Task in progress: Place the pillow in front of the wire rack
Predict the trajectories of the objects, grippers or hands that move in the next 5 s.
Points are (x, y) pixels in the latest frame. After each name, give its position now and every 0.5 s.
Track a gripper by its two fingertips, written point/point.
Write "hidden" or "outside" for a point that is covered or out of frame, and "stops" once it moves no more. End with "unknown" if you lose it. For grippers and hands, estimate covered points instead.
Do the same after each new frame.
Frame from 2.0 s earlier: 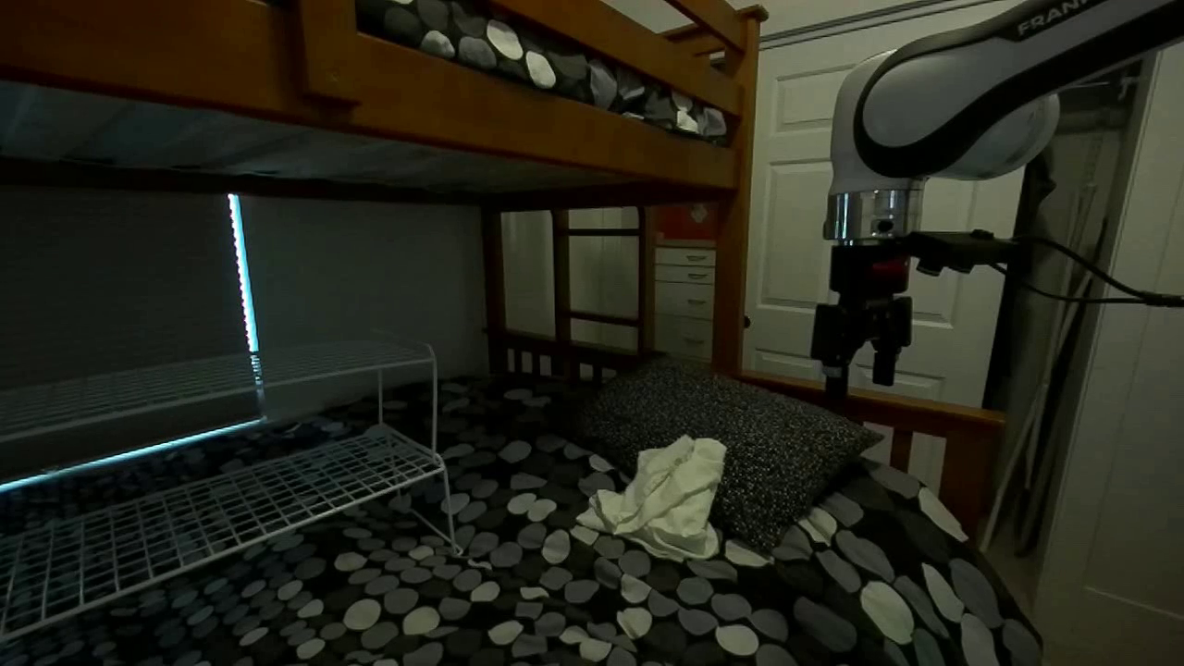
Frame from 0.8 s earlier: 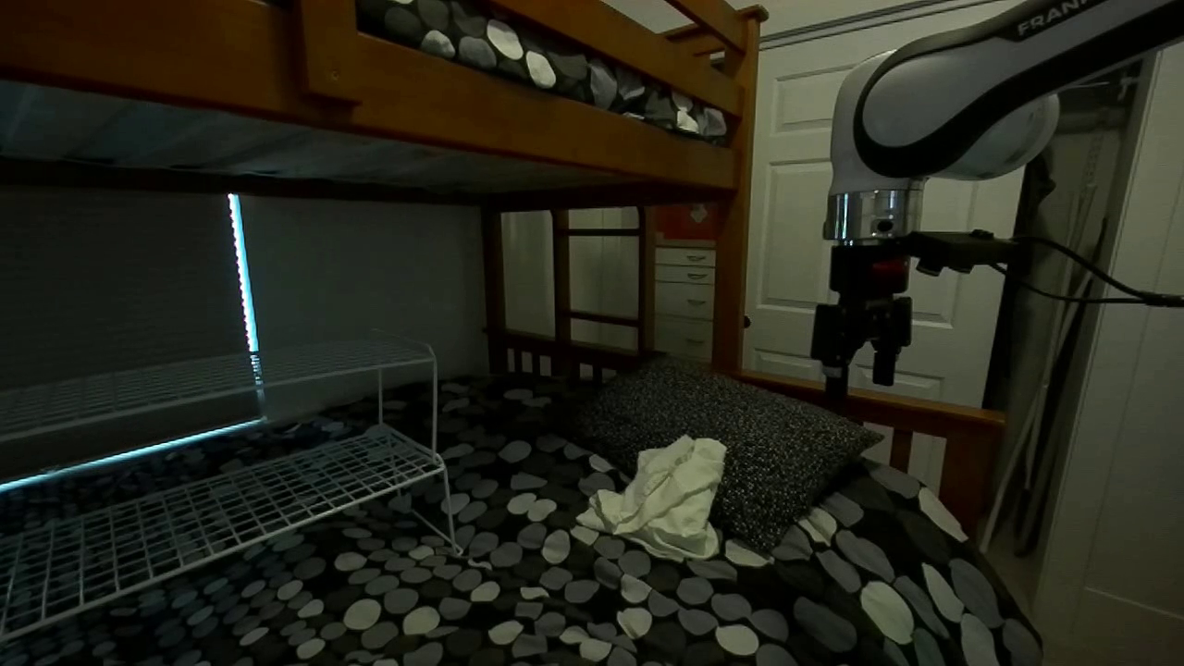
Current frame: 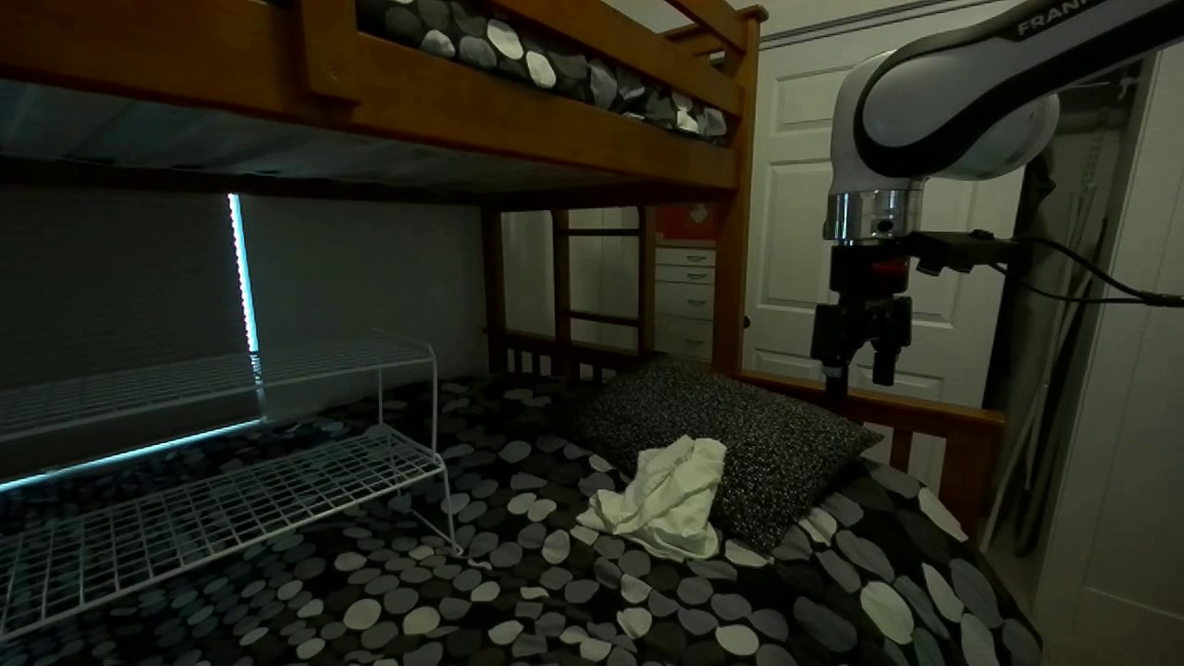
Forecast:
gripper: (882, 386)/(839, 400) (882, 386)/(839, 400) (882, 386)/(839, 400) (845, 375)/(805, 394) (798, 379)/(762, 405) (754, 381)/(713, 401) (747, 382)/(706, 402) (740, 373)/(703, 398) (707, 401)/(672, 427) (698, 415)/(664, 439) (689, 434)/(654, 455)

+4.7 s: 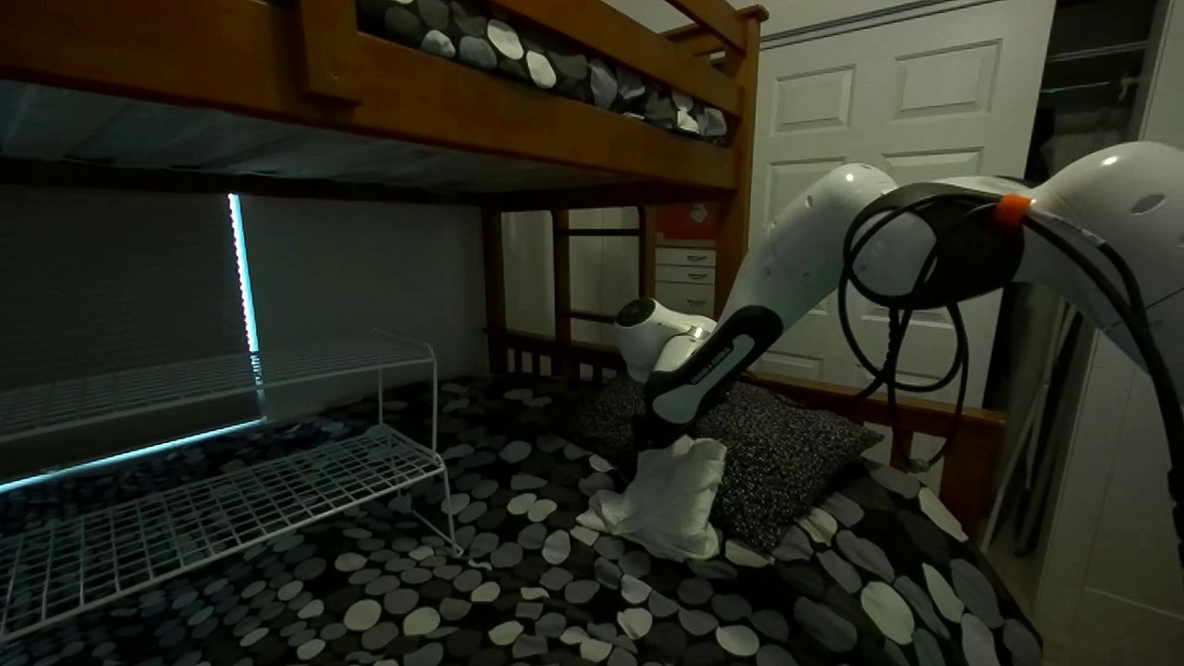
black speckled pillow: (723, 448) (722, 451) (719, 444) (717, 436) (714, 427) (702, 445) (689, 463) (681, 476) stops
white cloth: (660, 499) (660, 501) (657, 492) (654, 482) (651, 472) (637, 505) (623, 538) (614, 561) stops
gripper: (692, 423)/(657, 445) (687, 439)/(654, 459) (679, 445)/(666, 454) (680, 448)/(679, 449) (666, 377)/(664, 378) (680, 336)/(678, 337) (685, 381)/(683, 382) (692, 383)/(678, 395) (660, 408)/(632, 440) (650, 441)/(622, 478) (649, 438)/(621, 476)

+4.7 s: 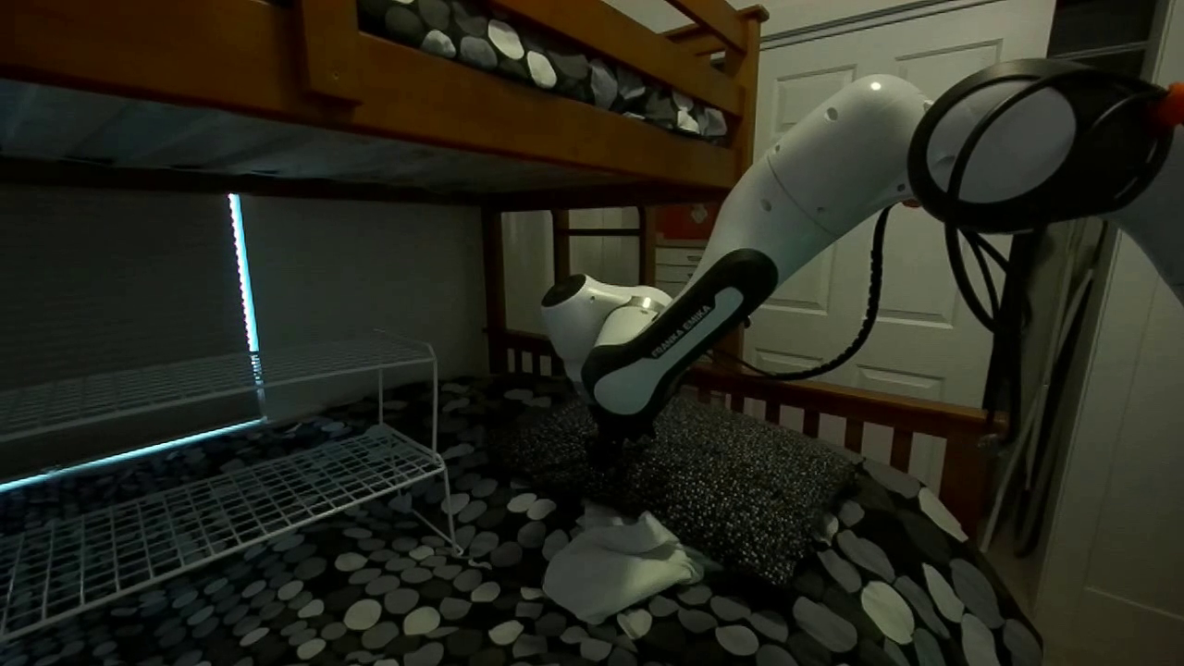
black speckled pillow: (681, 477) (682, 478) (683, 479) (685, 479) (687, 479) (684, 471) (676, 458) (670, 445) (670, 433) (667, 420) (664, 408)
gripper: (649, 435)/(621, 473) (641, 454)/(612, 495) (642, 462)/(616, 505) (656, 445)/(631, 485) (658, 458)/(644, 484) (651, 469)/(648, 475) (644, 434)/(642, 439) (640, 369)/(637, 373) (655, 323)/(651, 328) (673, 293)/(669, 299) (665, 292)/(661, 297)

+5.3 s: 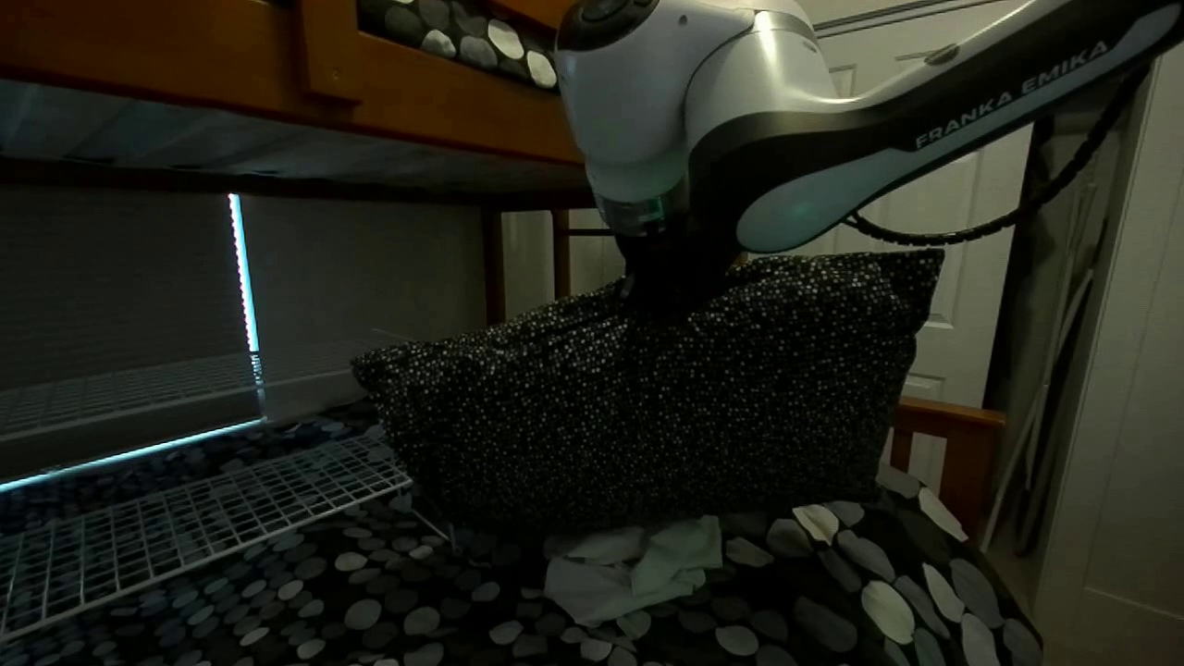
black speckled pillow: (662, 400) (570, 415) (397, 426) (286, 444) (246, 475) (224, 506) (207, 535) (252, 580) (352, 644) stops
gripper: (666, 293)/(662, 298) (564, 314)/(559, 320) (427, 271)/(420, 275) (324, 252)/(314, 254) (202, 313)/(190, 313) (229, 343)/(219, 345) (162, 391)/(149, 393) (121, 400)/(29, 396) (198, 374)/(62, 348) (402, 408)/(328, 417) (536, 427)/(480, 446)

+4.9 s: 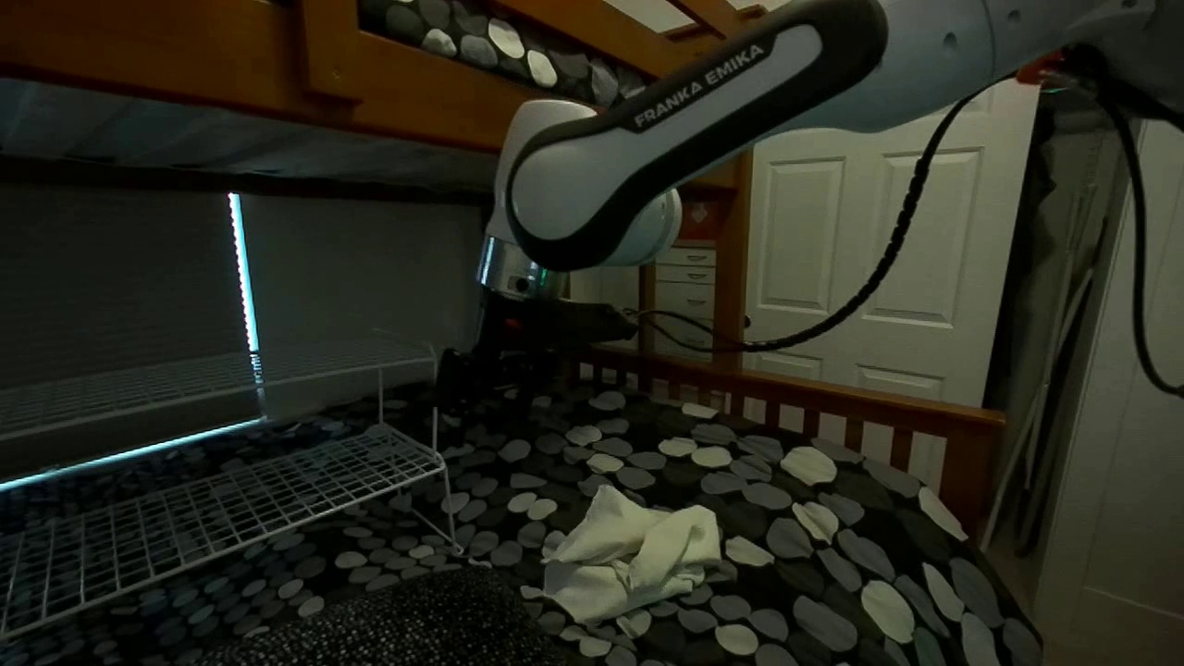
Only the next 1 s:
gripper: (517, 425)/(459, 444) (654, 407)/(605, 423) (694, 389)/(647, 405)

